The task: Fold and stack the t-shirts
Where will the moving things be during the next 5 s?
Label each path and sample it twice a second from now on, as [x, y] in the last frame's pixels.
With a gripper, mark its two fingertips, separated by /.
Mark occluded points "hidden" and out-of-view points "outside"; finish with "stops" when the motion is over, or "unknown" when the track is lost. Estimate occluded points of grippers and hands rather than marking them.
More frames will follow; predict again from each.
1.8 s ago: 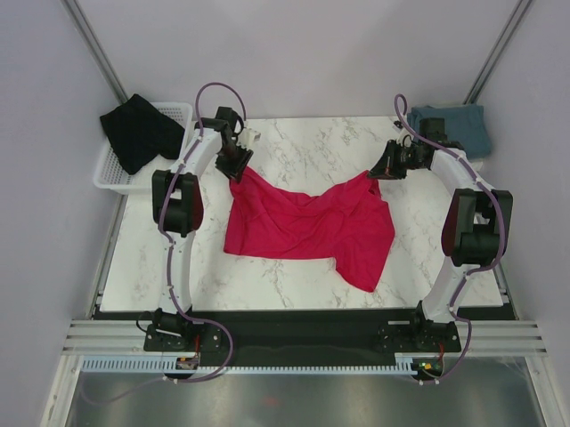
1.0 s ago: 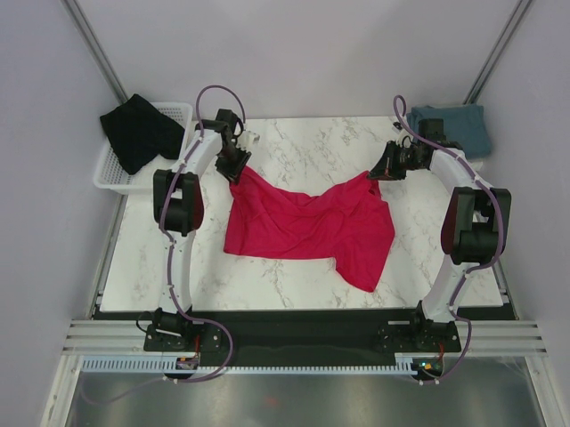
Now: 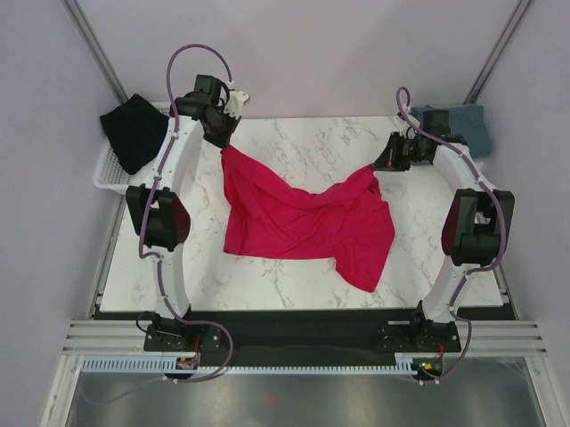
red t-shirt: [308, 218] [312, 203] [326, 211] [321, 223] [321, 223] [321, 223] [321, 223] [323, 218] [331, 203] [332, 189] [342, 221]
robot's left gripper: [228, 147]/[228, 147] [214, 129]/[214, 129] [227, 214]/[227, 214] [235, 232]/[242, 233] [227, 249]/[237, 250] [228, 250]/[237, 251] [233, 252]/[236, 253] [235, 252]/[235, 252] [226, 192]/[226, 192] [190, 144]/[190, 144] [139, 159]/[139, 159]
robot's right gripper: [372, 168]/[372, 168] [410, 122]/[410, 122] [398, 160]/[398, 160] [386, 183]/[386, 183] [386, 181]/[386, 181] [386, 181]/[386, 181] [386, 181]/[386, 181] [386, 181]/[386, 181] [408, 136]/[408, 136] [466, 108]/[466, 108] [549, 168]/[549, 168]

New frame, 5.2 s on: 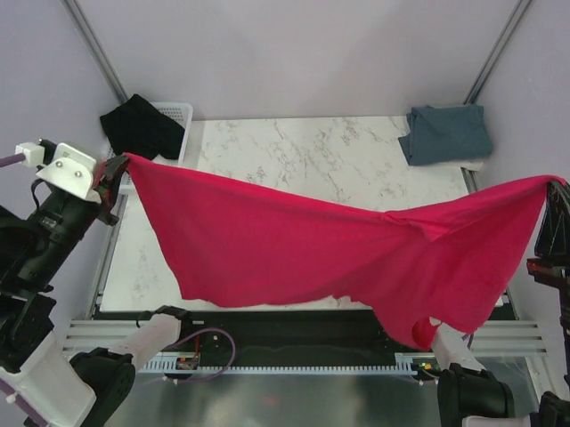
red t-shirt: [347, 253] [332, 244] [318, 236] [311, 220] [309, 202] [310, 196] [311, 198] [314, 206] [315, 211] stops
robot's left gripper: [130, 152]/[130, 152] [197, 139]/[197, 139] [226, 166]/[226, 166] [218, 148]/[218, 148] [216, 140]/[216, 140] [220, 140]/[220, 140] [220, 138]/[220, 138] [219, 157]/[219, 157] [218, 163]/[218, 163] [218, 175]/[218, 175] [216, 193]/[218, 194]
robot's right gripper: [562, 171]/[562, 171] [468, 104]/[468, 104] [392, 152]/[392, 152] [379, 129]/[379, 129] [376, 110]/[376, 110] [376, 117]/[376, 117] [379, 124]/[379, 124] [384, 142]/[384, 142] [384, 161]/[384, 161] [383, 174]/[383, 174] [381, 186]/[381, 186]

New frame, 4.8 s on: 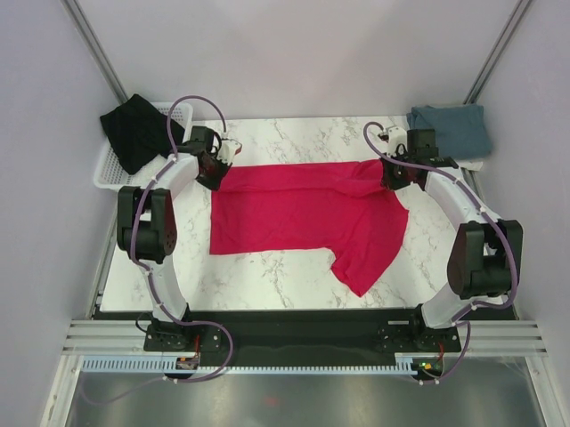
robot's left gripper: [218, 189]/[218, 189] [214, 196]/[217, 198] [210, 183]/[217, 186] [245, 198]/[251, 201] [245, 218]/[251, 221] stops
robot's right gripper: [382, 184]/[382, 184] [380, 191]/[380, 191] [380, 190]/[380, 190] [377, 179]/[377, 179] [380, 165]/[380, 165] [379, 162]/[391, 159] [354, 199]/[360, 198] [350, 192]/[356, 191] [350, 193]/[353, 192] [348, 191]/[348, 191] [350, 188]/[350, 188]

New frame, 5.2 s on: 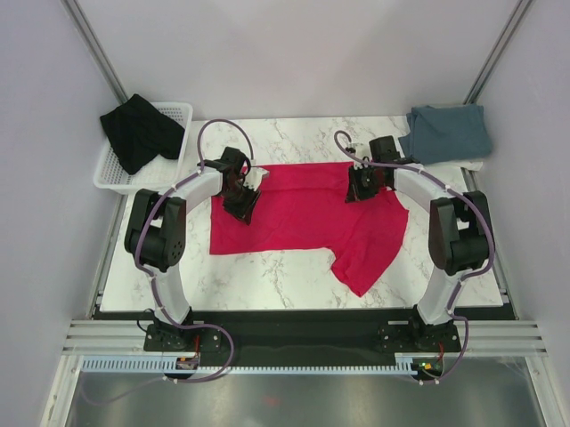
robot's right gripper: [346, 201]/[346, 201] [344, 201]/[352, 199] [342, 195]/[350, 193] [347, 195]/[347, 195] [347, 192]/[347, 192] [341, 208]/[343, 207] [369, 175]/[376, 174] [369, 174]/[376, 174] [368, 182]/[372, 182] [373, 180]/[373, 180] [376, 206]/[376, 206]

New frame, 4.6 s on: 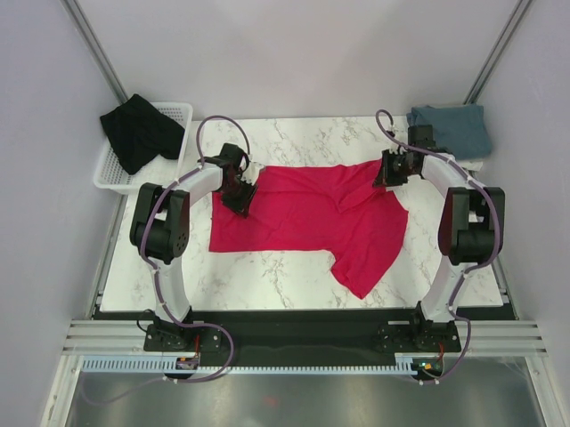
robot's left gripper: [241, 214]/[247, 217] [241, 213]/[247, 216] [241, 213]/[247, 216] [241, 213]/[247, 216] [241, 213]/[247, 216] [241, 213]/[247, 216] [242, 211]/[248, 214] [242, 211]/[248, 214] [242, 211]/[248, 214] [242, 211]/[248, 214] [237, 174]/[244, 177]
robot's right gripper: [374, 185]/[374, 185] [376, 208]/[376, 208] [376, 213]/[382, 214] [342, 205]/[346, 203] [337, 206]/[341, 204] [337, 207]/[341, 205] [338, 214]/[341, 212] [340, 213]/[340, 213] [336, 211]/[336, 211] [331, 218]/[336, 215] [352, 168]/[358, 166]

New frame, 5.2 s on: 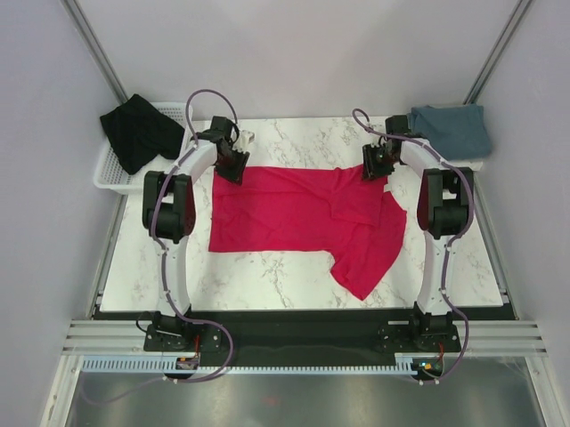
red t-shirt: [315, 216] [315, 206] [314, 198] stops
robot's left gripper: [235, 181]/[242, 184] [230, 173]/[237, 175] [230, 164]/[238, 166] [217, 153]/[236, 164] [207, 215]/[221, 225] [211, 211]/[224, 220] [211, 205]/[225, 215] [212, 204]/[226, 213] [208, 207]/[223, 214] [205, 224]/[222, 229] [209, 233]/[222, 236]
robot's right gripper: [362, 179]/[368, 178] [368, 170]/[376, 169] [368, 163]/[378, 161] [372, 158]/[383, 151] [376, 248]/[381, 237] [365, 271]/[367, 258] [358, 280]/[359, 267] [358, 282]/[359, 269] [357, 280]/[357, 272] [358, 270]/[358, 270] [361, 267]/[361, 267]

